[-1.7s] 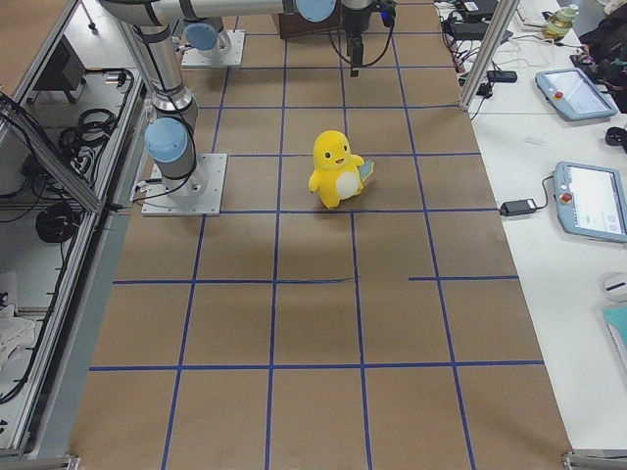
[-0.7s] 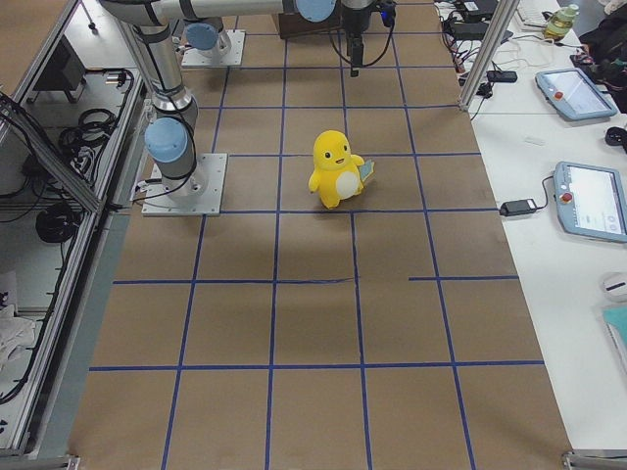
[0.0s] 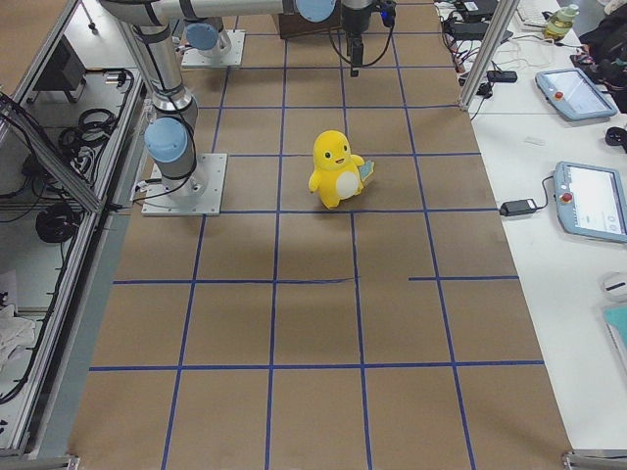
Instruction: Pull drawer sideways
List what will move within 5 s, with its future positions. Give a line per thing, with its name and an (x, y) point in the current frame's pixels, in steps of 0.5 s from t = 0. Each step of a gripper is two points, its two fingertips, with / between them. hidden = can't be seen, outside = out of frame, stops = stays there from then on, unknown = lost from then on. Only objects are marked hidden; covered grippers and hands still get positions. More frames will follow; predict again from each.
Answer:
robot's left gripper: outside outside outside outside outside/(339, 6) outside/(339, 14) outside/(336, 19) outside/(338, 16) outside/(338, 11) outside/(336, 8) outside/(334, 6)

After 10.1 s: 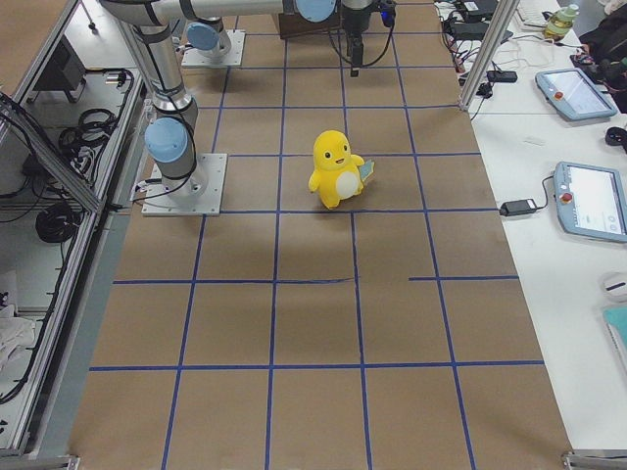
robot's left gripper: outside outside outside/(326, 1) outside/(326, 2) outside/(326, 2) outside/(327, 3) (326, 0)/(327, 5) (327, 2)/(328, 6) (328, 3)/(329, 7) (329, 5)/(331, 9) (330, 7)/(332, 11)

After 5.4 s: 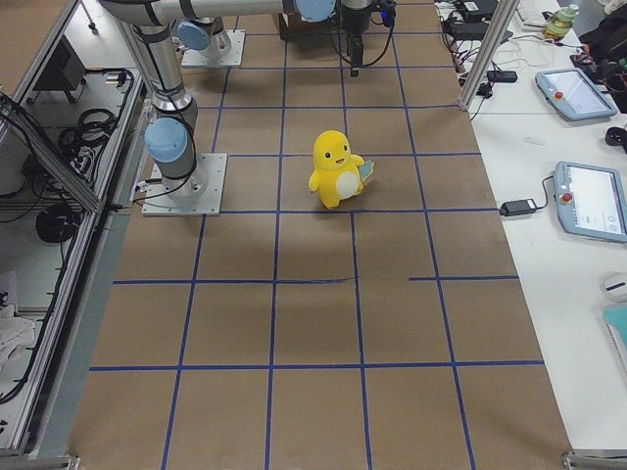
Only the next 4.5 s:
robot's left gripper: (332, 9)/(333, 14) (333, 13)/(334, 17) (334, 15)/(335, 19) (335, 17)/(336, 22) (334, 6)/(341, 26) outside/(353, 11) outside outside outside outside

